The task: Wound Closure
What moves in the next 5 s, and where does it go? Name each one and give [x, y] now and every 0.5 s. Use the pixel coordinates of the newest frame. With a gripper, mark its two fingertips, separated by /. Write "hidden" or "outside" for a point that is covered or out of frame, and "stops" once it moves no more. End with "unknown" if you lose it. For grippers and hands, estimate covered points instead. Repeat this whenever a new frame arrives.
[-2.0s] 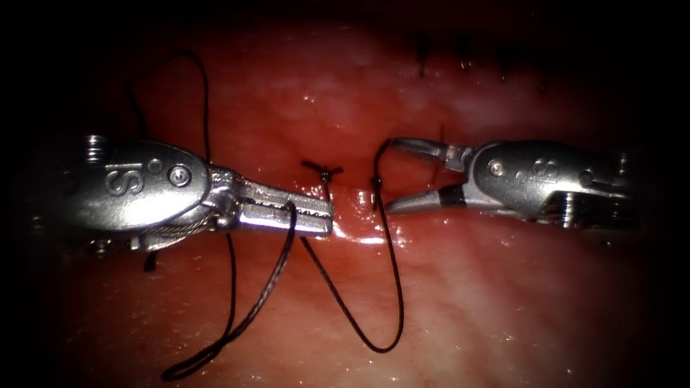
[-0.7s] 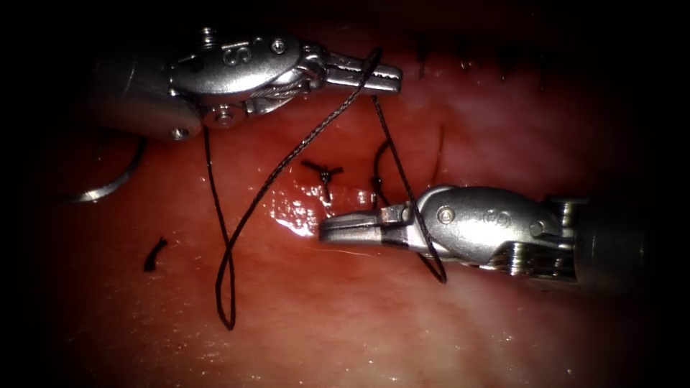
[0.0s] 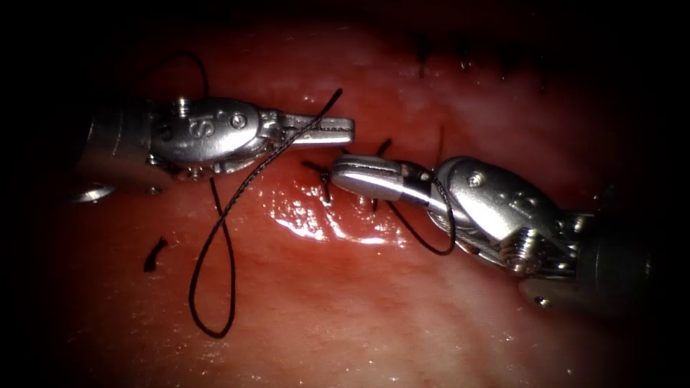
black suture thread: [264, 189] [258, 198] [256, 212] [258, 216] [259, 202] [259, 204] [259, 205] [261, 201] [273, 182] [275, 162] [262, 129]
short black suture tail: [386, 144] [385, 147] [385, 149] [385, 149] [385, 148] [384, 152] [382, 155] [388, 149] [388, 150] [383, 157] [378, 172]
left gripper: [354, 125]/[354, 138] [354, 180]/[354, 193] [377, 212]/[377, 228] [387, 218]/[387, 234] [382, 186]/[382, 201] [377, 195]/[376, 210] [368, 205]/[367, 218] [358, 193]/[358, 206] [362, 135]/[361, 146] [350, 84]/[349, 94] outside
right gripper: [336, 161]/[332, 175] [363, 121]/[357, 134] [373, 138]/[335, 168] [381, 132]/[334, 159] [389, 127]/[341, 144] [384, 138]/[339, 152] [366, 137]/[358, 144] [380, 121]/[374, 128] [378, 125]/[372, 132] [369, 134]/[363, 140] [373, 161]/[367, 168]

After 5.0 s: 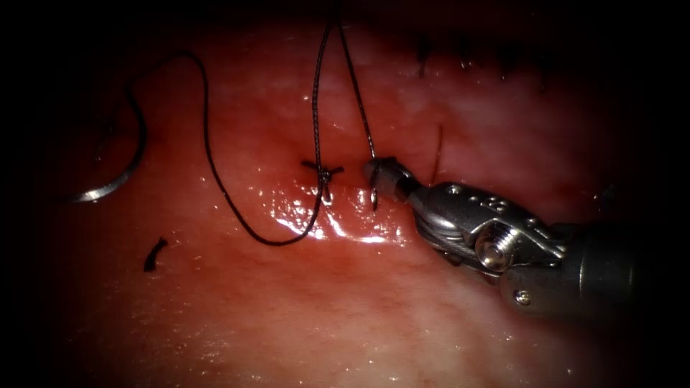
black suture thread: [262, 129] [272, 111] [274, 108] [277, 105] [277, 105] [276, 106] [274, 108] [272, 111] [260, 111] stops
short black suture tail: [378, 172] [379, 193] [378, 207] [376, 214] [376, 219] [379, 221] [383, 223] stops
right gripper: [373, 161]/[367, 168] [374, 182]/[368, 191] [372, 197]/[366, 204] [373, 203]/[366, 210] [374, 209]/[367, 216] [394, 193]/[378, 213] [418, 172]/[391, 208] [443, 151]/[404, 203] [395, 122]/[350, 171] [360, 111]/[317, 161] [346, 111]/[310, 155]

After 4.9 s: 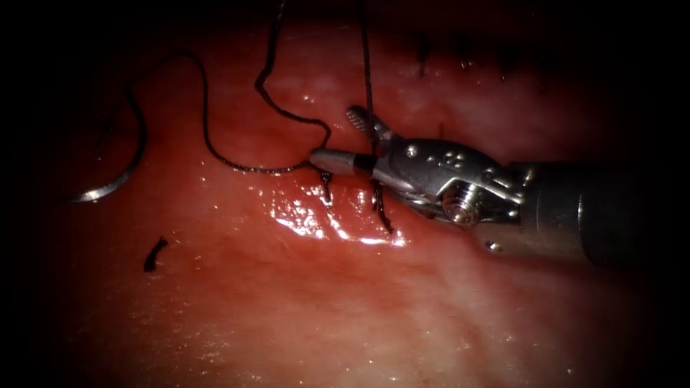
black suture thread: [256, 111] [262, 108] [267, 105] [270, 105] [274, 105] [246, 125] [164, 172] [169, 206] [198, 235] [226, 264] [220, 262]
left gripper: outside outside outside outside outside [261, 3]/[258, 13] outside outside outside [381, 194]/[367, 328] [371, 186]/[344, 298]
right gripper: [349, 109]/[310, 156] [332, 122]/[309, 150] [327, 124]/[317, 139] [341, 110]/[315, 142] [388, 111]/[349, 163] [444, 150]/[410, 208] [466, 173]/[436, 233] [465, 182]/[436, 242] [460, 189]/[432, 249] [455, 195]/[427, 255] [453, 198]/[424, 260]

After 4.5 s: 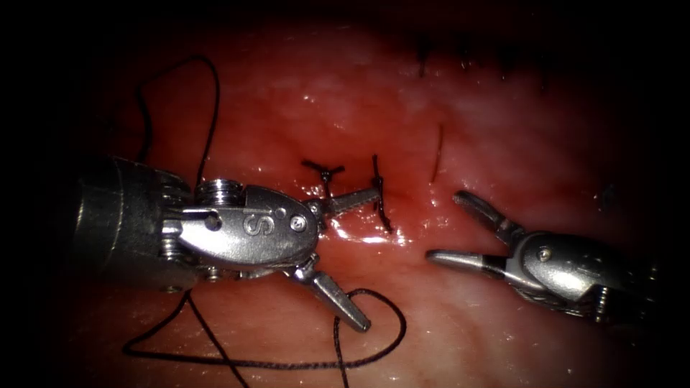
black suture thread: [226, 264] [220, 262] [214, 260] stops
short black suture tail: [387, 225] [387, 225] [387, 225] [387, 225] [387, 225] [384, 220] [381, 211] hidden hidden hidden hidden
left gripper: [381, 194]/[367, 328] [371, 186]/[344, 298] [362, 177]/[321, 268] [375, 182]/[338, 252] [404, 206]/[392, 250] [403, 214]/[400, 231] [392, 202]/[392, 212] [389, 205]/[388, 217] [391, 212]/[389, 225] [389, 214]/[386, 227] [388, 216]/[385, 229]
right gripper: [455, 195]/[427, 255] [453, 198]/[424, 260] [452, 202]/[422, 264] [451, 203]/[421, 266] [451, 202]/[423, 265] [450, 204]/[424, 268] [435, 191]/[417, 256] [388, 170]/[379, 235] [344, 161]/[349, 222] [313, 159]/[326, 215] [319, 190]/[325, 218]

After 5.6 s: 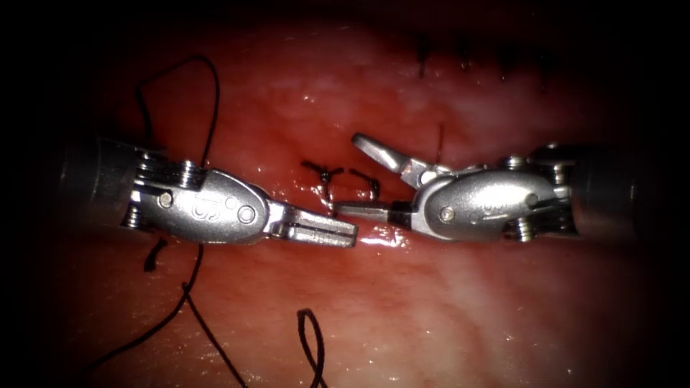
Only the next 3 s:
left gripper: [357, 228]/[354, 242] [384, 74]/[384, 86] [367, 57]/[367, 94] [327, 47]/[329, 128] [290, 48]/[297, 129] [284, 87]/[287, 175] [277, 127]/[278, 220]
right gripper: [354, 138]/[333, 209] [467, 158]/[436, 234] [471, 171]/[444, 248] [466, 176]/[439, 251] [462, 175]/[437, 251] [456, 167]/[439, 244] [450, 158]/[440, 238]

